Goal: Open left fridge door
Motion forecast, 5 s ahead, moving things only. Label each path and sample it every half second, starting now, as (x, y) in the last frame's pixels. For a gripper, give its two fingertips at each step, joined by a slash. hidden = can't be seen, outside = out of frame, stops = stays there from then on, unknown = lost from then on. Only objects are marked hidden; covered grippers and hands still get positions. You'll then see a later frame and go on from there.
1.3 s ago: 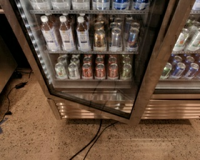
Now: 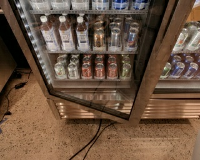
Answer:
steel-framed glass fridge door: (100, 50) (100, 50) (100, 51) (102, 52) (104, 53) (109, 54) (124, 57) (103, 56) (93, 56) (87, 58) (24, 78)
gripper with yellow fingers: (176, 17)/(177, 20) (174, 16)/(174, 19) (172, 16)/(172, 19) (161, 17)/(162, 20) (151, 18)/(152, 21) (144, 21)/(145, 25) (142, 22)/(142, 25) (146, 19)/(147, 22) (148, 17)/(148, 21) (148, 17)/(148, 22) (138, 15)/(139, 20)

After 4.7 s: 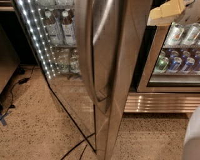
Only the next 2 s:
steel-framed glass fridge door: (84, 59) (23, 76) (19, 71) (18, 67) (17, 63)
gripper with yellow fingers: (147, 18)/(147, 23) (138, 15)/(139, 20) (138, 15)/(139, 20) (138, 12)/(137, 21) (139, 10)/(136, 22)

